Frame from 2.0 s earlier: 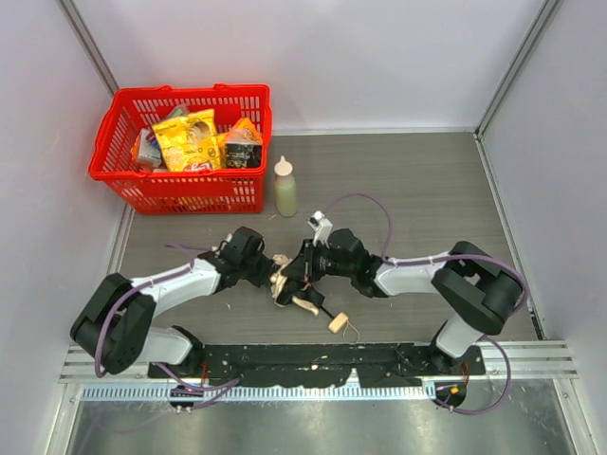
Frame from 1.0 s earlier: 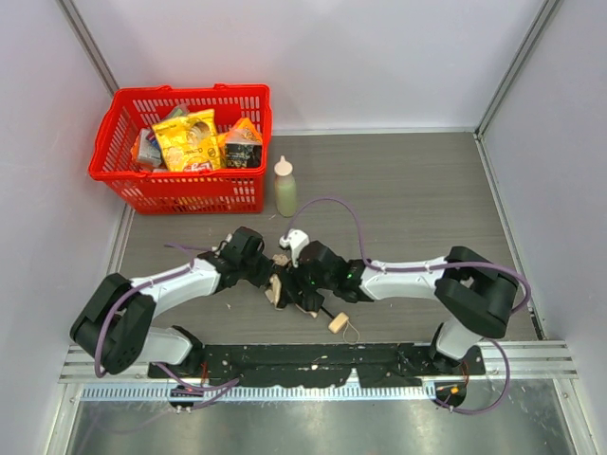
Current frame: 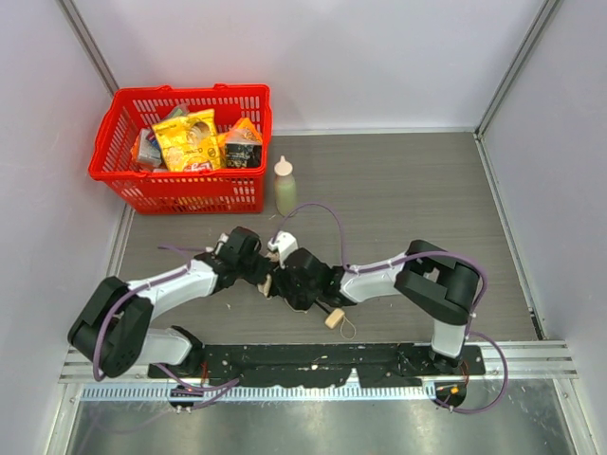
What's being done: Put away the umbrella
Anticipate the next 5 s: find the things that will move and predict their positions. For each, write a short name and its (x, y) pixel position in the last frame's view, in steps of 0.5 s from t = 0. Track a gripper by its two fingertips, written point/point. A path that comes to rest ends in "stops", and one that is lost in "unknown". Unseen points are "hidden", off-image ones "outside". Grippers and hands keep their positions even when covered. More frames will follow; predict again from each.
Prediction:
beige and black folding umbrella: (300, 290) (303, 289) (303, 289) (302, 291) (304, 295) (304, 296) (302, 297) (301, 296) (309, 294) (310, 294) (308, 299)
robot's left gripper: (276, 273)/(279, 269) (268, 281)/(285, 258) (274, 280)/(292, 259) (282, 271)/(286, 265) (279, 280)/(285, 273) (278, 281)/(284, 273) (278, 283)/(284, 274) (275, 283)/(280, 273) (275, 286)/(291, 266) (281, 278)/(300, 255) (292, 273)/(297, 265)
robot's right gripper: (276, 280)/(289, 269) (281, 283)/(290, 275) (283, 285)/(289, 280) (283, 284)/(290, 279) (302, 280)/(315, 272) (290, 274)/(306, 263) (278, 295)/(292, 281) (277, 288)/(283, 281) (284, 290)/(291, 283) (284, 279)/(288, 277) (282, 283)/(286, 282)

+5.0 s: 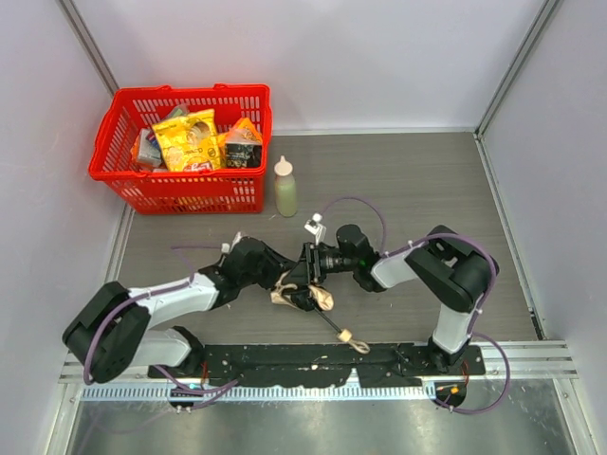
beige and black folding umbrella: (308, 300) (305, 292) (302, 277) (298, 214) (291, 198) (292, 192) (288, 192) (289, 196) (290, 198) (294, 194) (298, 197)
robot's left gripper: (291, 274)/(297, 265) (281, 266)/(287, 256) (277, 249)/(282, 240) (268, 192)/(270, 182) (255, 181)/(259, 170) (252, 180)/(255, 168) (253, 178)/(254, 165) (259, 182)/(257, 169) (255, 187)/(253, 174) (266, 192)/(264, 179) (271, 195)/(269, 182)
robot's right gripper: (282, 284)/(286, 283) (290, 268)/(304, 262) (312, 245)/(332, 247) (336, 239)/(356, 235) (266, 240)/(293, 221) (276, 219)/(278, 218) (277, 234)/(277, 234) (265, 260)/(265, 260) (292, 244)/(292, 244) (290, 233)/(290, 233) (300, 236)/(305, 232)

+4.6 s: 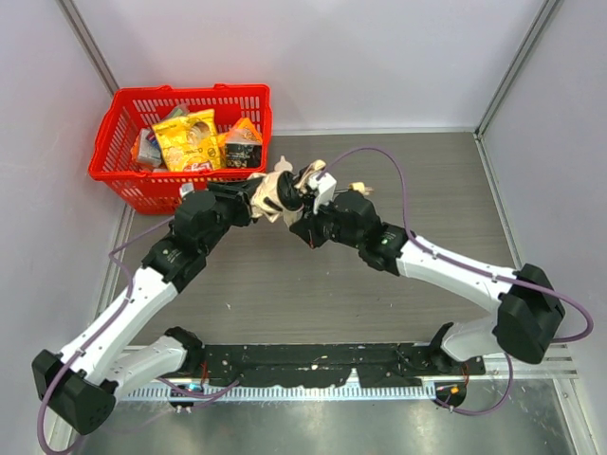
beige and black folding umbrella: (296, 192) (298, 199) (300, 228) (304, 249) (309, 248) (307, 250) (305, 254) (302, 260) (303, 258) (308, 251) (307, 251)
robot's left gripper: (268, 192)/(265, 179) (274, 198)/(272, 185) (275, 212)/(279, 202) (281, 224)/(286, 217) (288, 222)/(291, 216) (293, 222)/(295, 216) (294, 221)/(295, 215) (294, 222)/(295, 215) (278, 225)/(287, 213) (288, 224)/(296, 212) (300, 220)/(303, 217)
robot's right gripper: (293, 227)/(293, 227) (305, 247)/(315, 239) (335, 252)/(351, 236) (308, 246)/(322, 224) (307, 252)/(317, 231) (294, 255)/(305, 239) (277, 256)/(286, 244) (274, 256)/(277, 252) (282, 253)/(284, 251) (285, 243)/(285, 241) (287, 248)/(287, 246)

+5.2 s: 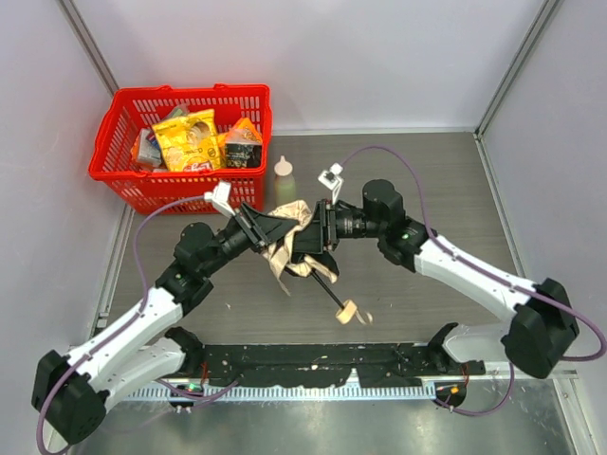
beige and black folding umbrella: (305, 251) (303, 253) (301, 255) (299, 259) (299, 250) (295, 219) (288, 193) (302, 185) (307, 184) (314, 186) (323, 197)
robot's left gripper: (293, 222)/(296, 219) (287, 225)/(291, 221) (287, 227)/(291, 223) (285, 229)/(289, 224) (283, 230)/(288, 225) (268, 198)/(270, 192) (263, 175)/(261, 171) (278, 163)/(275, 160) (288, 160)/(284, 158) (298, 164)/(293, 161) (307, 173)/(302, 169)
robot's right gripper: (287, 246)/(293, 242) (305, 234)/(319, 224) (285, 254)/(301, 236) (274, 255)/(295, 235) (272, 258)/(296, 238) (336, 214)/(360, 220) (371, 206)/(387, 226) (316, 226)/(316, 253) (295, 234)/(293, 263) (287, 232)/(284, 257) (288, 238)/(288, 238)

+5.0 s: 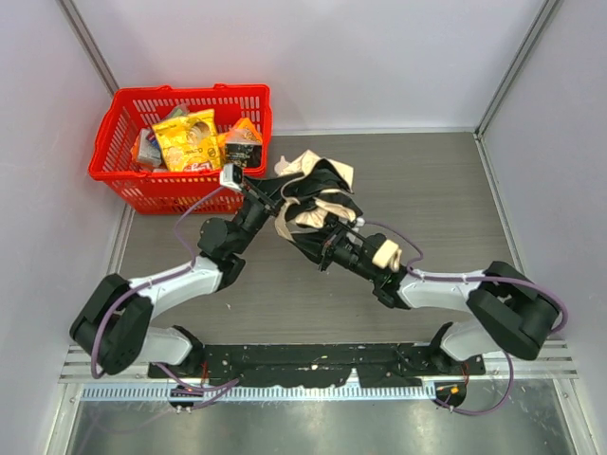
beige and black folding umbrella: (323, 198) (314, 245) (306, 271) (308, 298) (310, 316) (308, 325) (307, 330) (308, 333) (301, 339) (313, 323) (322, 306)
robot's left gripper: (306, 177)/(301, 172) (296, 223)/(296, 216) (286, 247)/(292, 241) (292, 267)/(301, 261) (292, 294)/(300, 288) (287, 299)/(296, 294) (286, 304)/(295, 298) (289, 308)/(298, 302) (281, 309)/(291, 304) (290, 300)/(298, 294) (301, 285)/(309, 278)
robot's right gripper: (289, 237)/(289, 237) (313, 225)/(313, 225) (315, 223)/(315, 223) (303, 259)/(303, 259) (304, 287)/(304, 287) (297, 297)/(297, 297) (293, 299)/(293, 299) (297, 308)/(297, 308) (289, 312)/(290, 311) (251, 333)/(251, 333) (292, 267)/(293, 266)

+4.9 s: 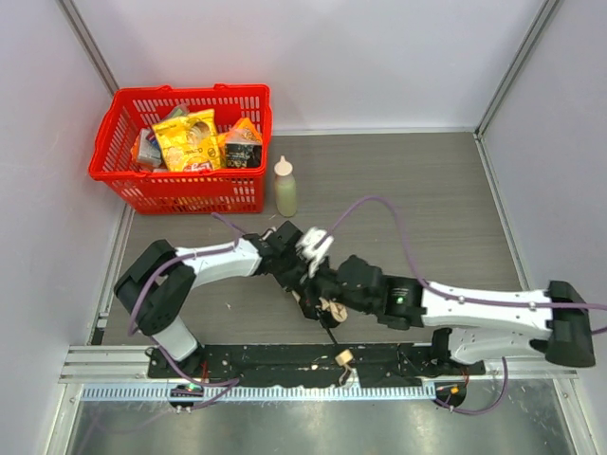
beige and black folding umbrella: (322, 310) (316, 269) (321, 224) (331, 213) (333, 210) (334, 209) (336, 208) (337, 206) (328, 231) (316, 265) (312, 290)
robot's left gripper: (300, 286)/(309, 279) (298, 257)/(306, 252) (307, 201)/(310, 194) (317, 187)/(318, 180) (319, 184)/(319, 178) (322, 180)/(322, 173) (327, 179)/(327, 172) (325, 177)/(324, 170) (325, 182)/(325, 175) (307, 242)/(312, 235) (295, 264)/(302, 258)
robot's right gripper: (279, 277)/(280, 277) (356, 242)/(377, 249) (332, 236)/(337, 255) (311, 237)/(308, 262) (308, 241)/(304, 267) (310, 240)/(305, 265) (301, 241)/(296, 265) (303, 234)/(296, 255) (308, 242)/(308, 243) (336, 224)/(336, 224) (312, 239)/(312, 239)

